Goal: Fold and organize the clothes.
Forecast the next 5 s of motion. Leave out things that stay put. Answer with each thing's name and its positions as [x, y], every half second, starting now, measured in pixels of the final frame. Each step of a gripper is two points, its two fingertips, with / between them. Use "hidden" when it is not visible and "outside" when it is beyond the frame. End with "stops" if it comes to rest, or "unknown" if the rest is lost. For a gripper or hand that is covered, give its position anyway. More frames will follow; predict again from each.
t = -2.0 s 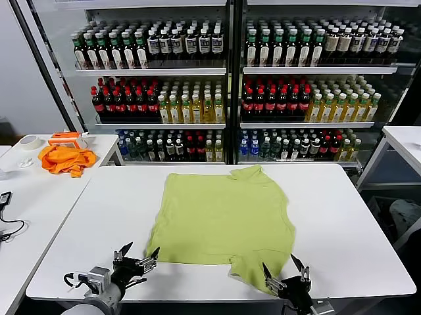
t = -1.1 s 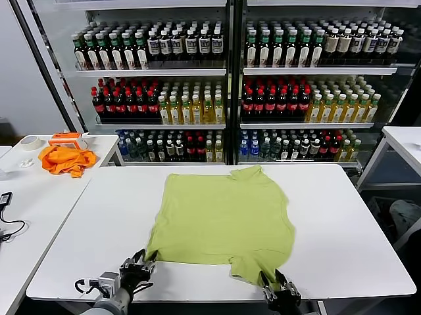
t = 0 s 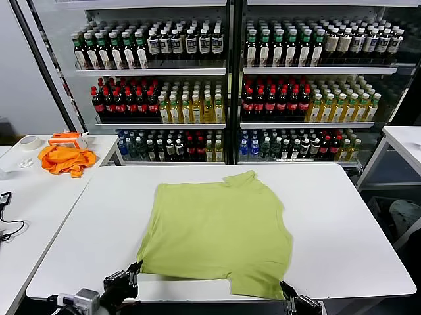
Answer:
light green T-shirt: [218, 233] [215, 236] [215, 237] [215, 237] [216, 234] [217, 232] [217, 227] [216, 223] stops
robot's left gripper: [138, 264]/[140, 264] [137, 267]/[139, 267] [137, 269]/[138, 269] [139, 270]/[140, 270] [138, 269]/[139, 270] [135, 265]/[137, 265] [141, 241]/[142, 241] [147, 229]/[148, 229] [149, 225]/[152, 225] [135, 223]/[151, 224] [130, 236]/[155, 238]
robot's right gripper: [282, 285]/[280, 286] [284, 282]/[276, 284] [279, 284]/[260, 289] [268, 287]/[264, 288] [271, 288]/[269, 289] [281, 273]/[279, 273] [275, 246]/[273, 246] [271, 235]/[269, 236] [270, 233]/[265, 233] [289, 229]/[270, 231] [298, 241]/[273, 243]

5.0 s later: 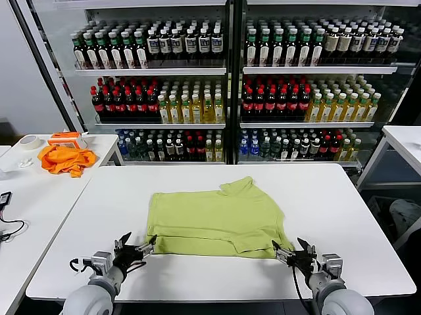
light green T-shirt: [216, 222] [217, 227] [218, 232] [218, 238] [218, 246] [218, 247] [218, 247] [218, 247] [218, 246] [215, 245] [212, 243]
robot's left gripper: [130, 236]/[155, 238] [139, 244]/[152, 245] [149, 247]/[150, 247] [142, 257]/[143, 257] [136, 263]/[145, 265] [129, 231]/[152, 236] [133, 209]/[156, 214] [139, 206]/[160, 210] [140, 209]/[159, 213] [150, 210]/[157, 211] [150, 204]/[151, 205]
robot's right gripper: [298, 241]/[273, 243] [289, 245]/[277, 246] [285, 250]/[283, 250] [292, 268]/[290, 268] [301, 265]/[287, 267] [304, 229]/[276, 231] [279, 201]/[255, 202] [267, 194]/[245, 194] [261, 196]/[244, 196] [254, 197]/[248, 197] [253, 193]/[251, 193]

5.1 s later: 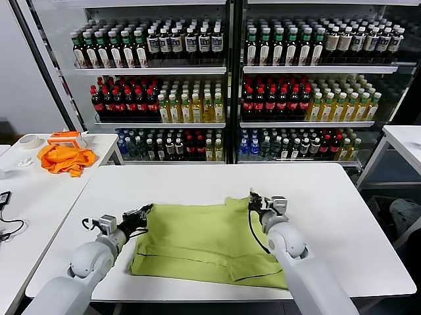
light green T-shirt: [212, 243] [210, 249] [210, 253] [210, 254] [211, 254] [212, 255] [213, 255] [211, 254] [191, 250] [171, 246] [165, 245]
robot's left gripper: [149, 205]/[151, 205] [146, 217]/[147, 218] [147, 226]/[148, 226] [147, 229]/[148, 230] [141, 226]/[150, 228] [131, 237]/[155, 239] [139, 242]/[151, 242] [148, 237]/[149, 237] [85, 217]/[87, 217] [117, 216]/[119, 216] [156, 220]/[158, 220]
robot's right gripper: [255, 195]/[253, 195] [262, 214]/[260, 214] [266, 228]/[265, 228] [266, 238]/[264, 238] [272, 241]/[263, 243] [297, 241]/[273, 243] [303, 242]/[275, 244] [305, 239]/[277, 241] [303, 234]/[276, 236] [309, 234]/[280, 236] [311, 235]/[283, 237]

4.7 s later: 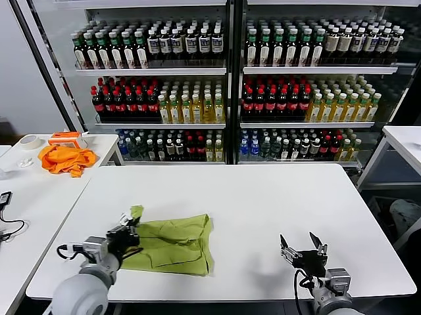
light green T-shirt: [163, 245] [166, 245] [170, 245] [171, 245] [171, 245] [172, 245] [167, 244] [155, 240] [101, 231] [122, 231] [143, 231]
robot's left gripper: [137, 218]/[138, 218] [166, 221]/[167, 221] [182, 222]/[184, 222] [177, 211]/[192, 211] [128, 223]/[153, 224] [129, 234]/[151, 234] [145, 237]/[151, 237] [128, 224]/[130, 224] [70, 197]/[72, 197] [140, 218]/[142, 218] [171, 208]/[177, 207]
robot's right gripper: [310, 234]/[282, 236] [311, 235]/[283, 236] [310, 235]/[282, 237] [310, 231]/[282, 233] [309, 225]/[280, 228] [309, 225]/[280, 228] [309, 224]/[280, 227] [307, 222]/[278, 225] [300, 221]/[272, 224] [303, 223]/[275, 227] [308, 221]/[279, 225]

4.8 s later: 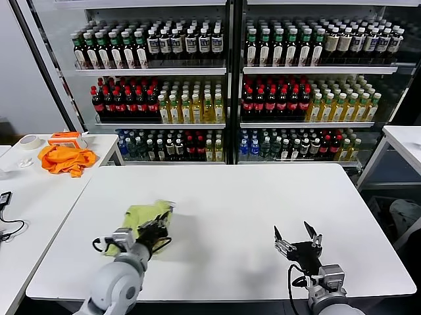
light green T-shirt: [139, 231] [149, 231] [159, 232] [159, 232] [159, 232] [174, 227] [215, 219] [232, 215] stops
robot's left gripper: [163, 214]/[165, 214] [172, 193]/[185, 191] [122, 182]/[148, 182] [110, 188]/[138, 189] [108, 195]/[136, 195] [109, 197]/[136, 197] [115, 199]/[142, 199] [119, 202]/[145, 202] [119, 201]/[146, 202] [122, 191]/[149, 195] [134, 184]/[160, 190]
robot's right gripper: [305, 223]/[276, 227] [304, 219]/[276, 222] [250, 215]/[225, 219] [214, 211]/[191, 215] [195, 215]/[183, 217] [203, 207]/[201, 208] [244, 200]/[242, 200] [263, 192]/[258, 195] [297, 187]/[279, 193] [320, 185]/[294, 190] [328, 188]/[301, 192]

